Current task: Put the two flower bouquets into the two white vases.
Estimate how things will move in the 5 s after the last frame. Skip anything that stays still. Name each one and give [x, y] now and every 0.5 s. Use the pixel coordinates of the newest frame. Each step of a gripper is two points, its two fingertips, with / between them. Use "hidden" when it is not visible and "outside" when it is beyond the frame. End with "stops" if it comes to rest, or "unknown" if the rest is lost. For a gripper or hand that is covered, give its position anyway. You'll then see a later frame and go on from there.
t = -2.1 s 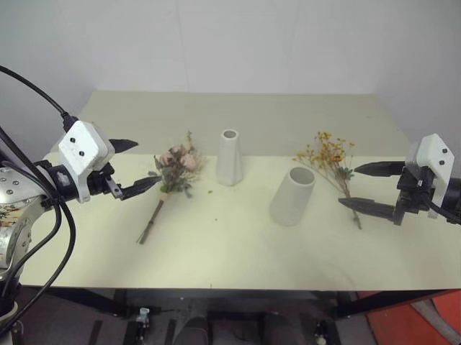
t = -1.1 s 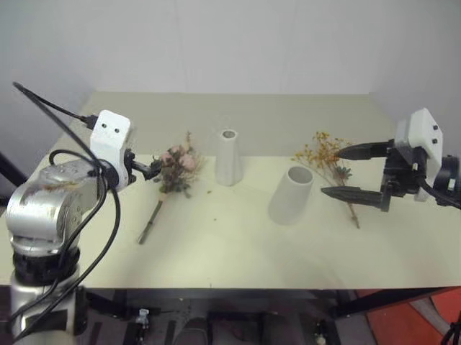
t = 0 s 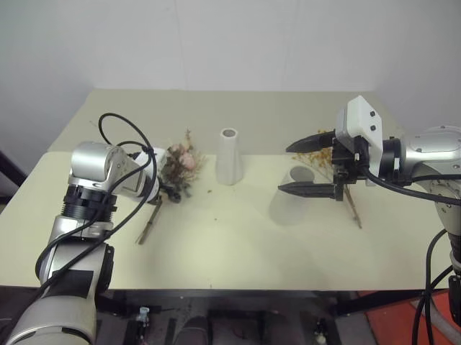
pink rose bouquet: [171, 178] [159, 130] [144, 70] [133, 18] [149, 2] [187, 8] [202, 17] [209, 25] [214, 34] [221, 43] [228, 51]
left gripper: [156, 195]/[180, 200] [151, 156]/[169, 158] [146, 101]/[158, 102] [145, 48]/[151, 47] [164, 12]/[169, 9] [205, 35]/[211, 33] [217, 58]/[223, 56] [222, 67]/[228, 66] [225, 78]/[231, 77] [229, 90]/[235, 90] [232, 99]/[238, 100]
right gripper: [285, 150]/[277, 188] [290, 145]/[280, 181] [295, 139]/[283, 174] [302, 134]/[285, 167] [310, 138]/[288, 168] [316, 139]/[290, 168] [317, 141]/[291, 169] [320, 144]/[293, 171] [323, 145]/[295, 172] [326, 145]/[297, 171] [329, 148]/[300, 173]

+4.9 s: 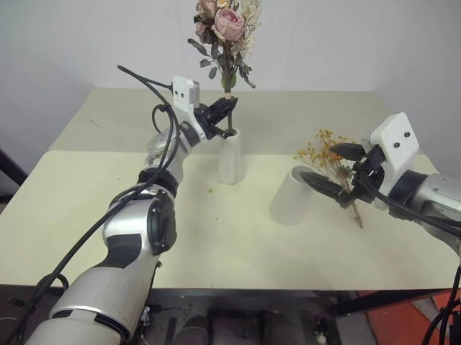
pink rose bouquet: [227, 50] [233, 55] [254, 72] [245, 81] [240, 83] [233, 85] [233, 85] [228, 85] stops
yellow flower bouquet: [333, 171] [333, 171] [333, 171] [333, 171] [330, 170] [323, 167] [323, 167] [323, 167] [321, 167] [336, 132] [370, 56]
left gripper: [231, 98]/[238, 98] [233, 103]/[241, 104] [229, 91]/[250, 107] [210, 91]/[228, 106] [199, 101]/[215, 124] [233, 134]/[243, 168] [238, 144]/[246, 179] [238, 145]/[246, 179] [236, 143]/[245, 177] [236, 141]/[245, 175] [234, 138]/[243, 172]
right gripper: [329, 148]/[300, 173] [330, 148]/[301, 174] [330, 146]/[301, 171] [328, 151]/[299, 176] [346, 154]/[318, 175] [379, 162]/[351, 171] [350, 167]/[328, 176] [340, 175]/[319, 183] [334, 175]/[325, 180] [346, 148]/[343, 152] [375, 82]/[373, 88]

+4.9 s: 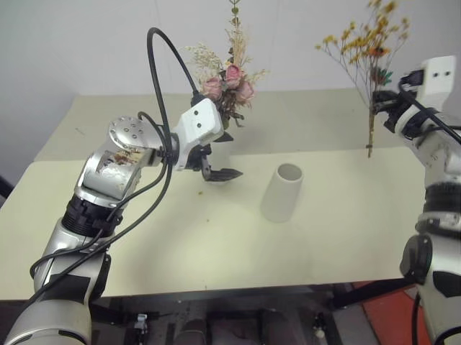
yellow flower bouquet: [368, 66] [379, 16] [327, 61] [314, 73] [307, 84] [298, 129] [298, 139] stops
left gripper: [234, 139]/[243, 173] [232, 134]/[241, 169] [231, 135]/[243, 169] [220, 155]/[232, 185] [215, 163]/[227, 192] [215, 164]/[225, 193] [207, 164]/[218, 194] [167, 164]/[182, 195] [127, 163]/[147, 199] [116, 151]/[143, 189] [102, 158]/[128, 196]
right gripper: [375, 93]/[373, 101] [377, 35]/[372, 39] [323, 96]/[318, 99] [310, 115]/[305, 118] [305, 123]/[300, 126] [316, 134]/[291, 142] [338, 154]/[307, 172] [382, 176]/[362, 209] [410, 181]/[395, 213] [404, 176]/[392, 208] [398, 175]/[386, 208]

